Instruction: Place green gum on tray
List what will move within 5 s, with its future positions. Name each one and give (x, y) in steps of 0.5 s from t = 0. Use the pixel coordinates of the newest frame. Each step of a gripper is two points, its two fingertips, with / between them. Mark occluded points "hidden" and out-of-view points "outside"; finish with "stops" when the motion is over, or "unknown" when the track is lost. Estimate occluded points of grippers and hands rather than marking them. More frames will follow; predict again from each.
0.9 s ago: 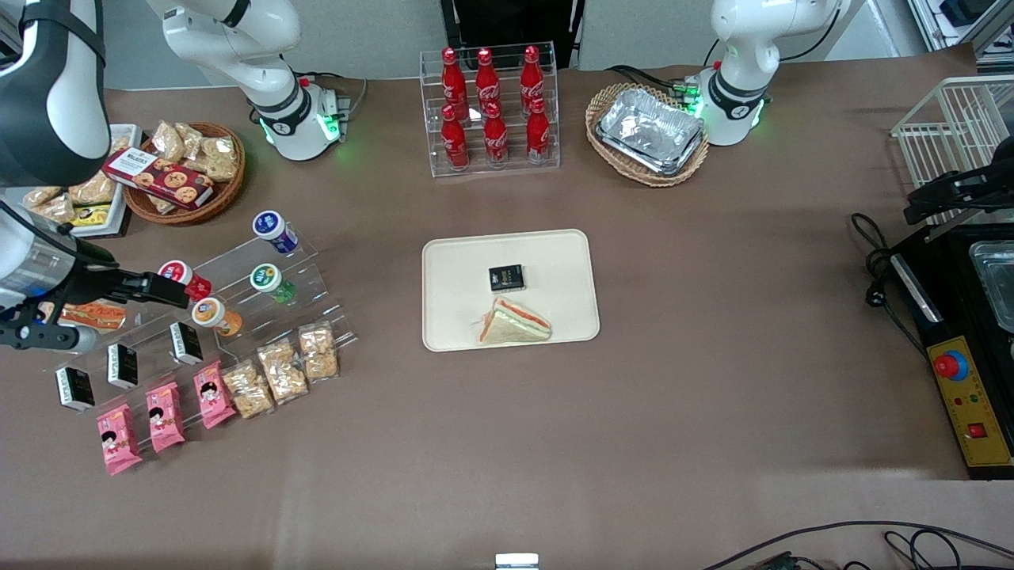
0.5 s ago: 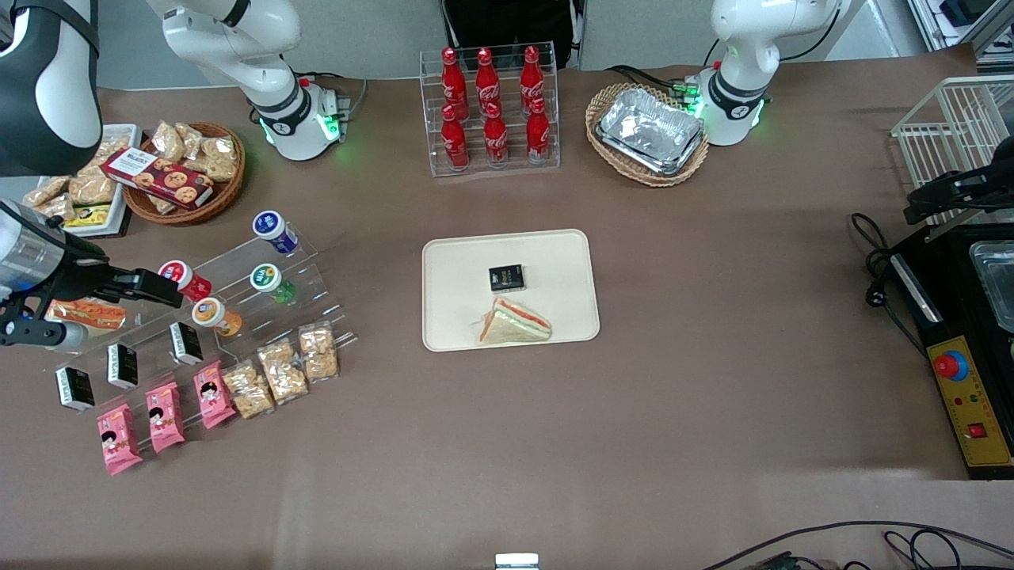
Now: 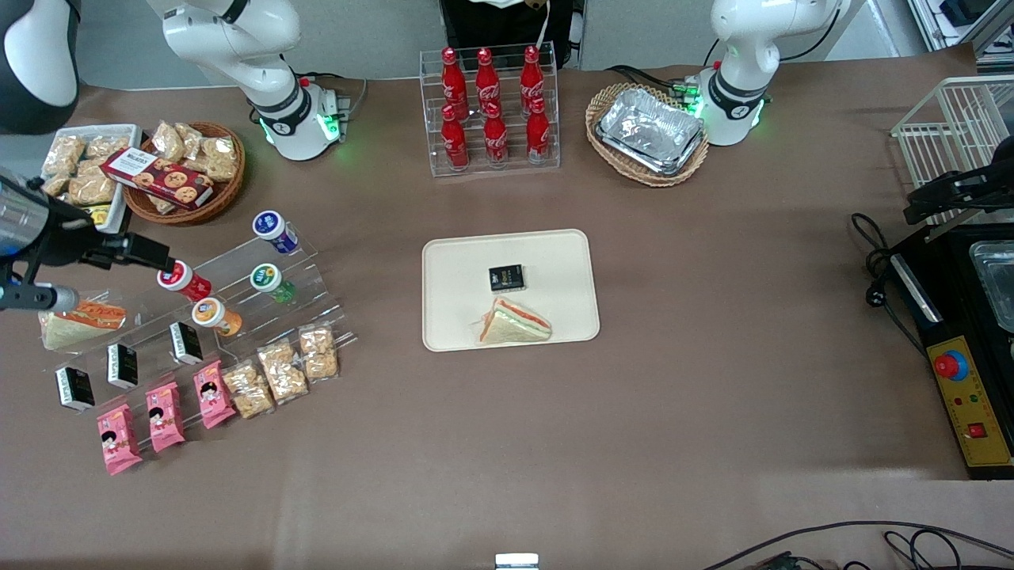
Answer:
green gum bottle with white lid: (272, 283) (272, 283) (272, 283) (272, 283) (272, 283) (272, 283) (269, 285) (232, 274) (206, 251) (309, 241) (395, 254)
left gripper: (171, 252)/(171, 266) (213, 254)/(212, 269) (247, 260)/(244, 276) (271, 268)/(265, 284) (278, 269)/(269, 287) (285, 270)/(273, 291) (285, 270)/(270, 293) (243, 256)/(232, 280) (213, 235)/(206, 256) (321, 220)/(312, 245) (407, 237)/(395, 261)

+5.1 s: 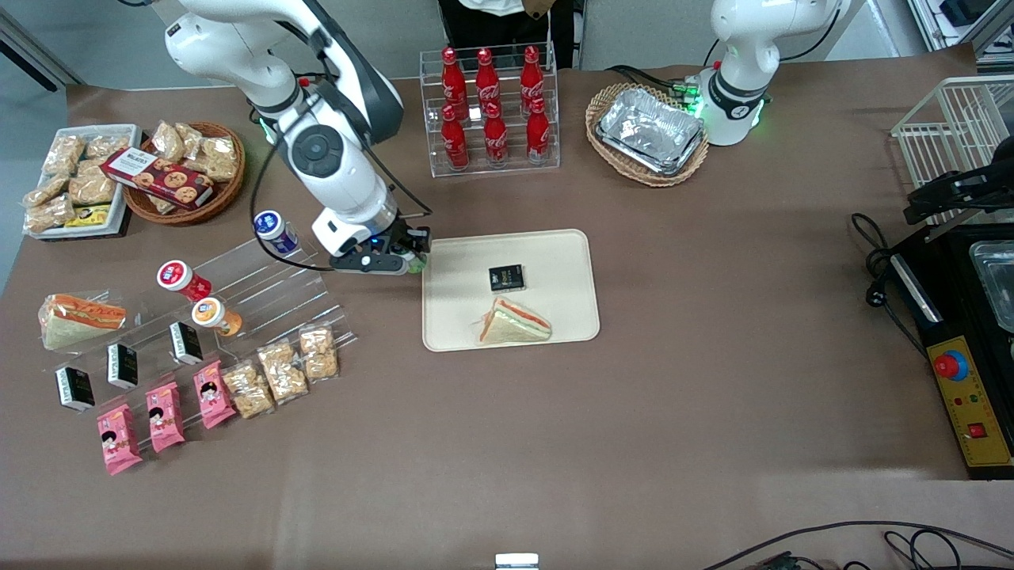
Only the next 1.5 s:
green gum bottle with white lid: (414, 258) (424, 262) (434, 266) (442, 269)
left gripper: (426, 242)/(414, 266) (432, 249)/(420, 272) (437, 256)/(427, 278) (442, 261)/(433, 283)

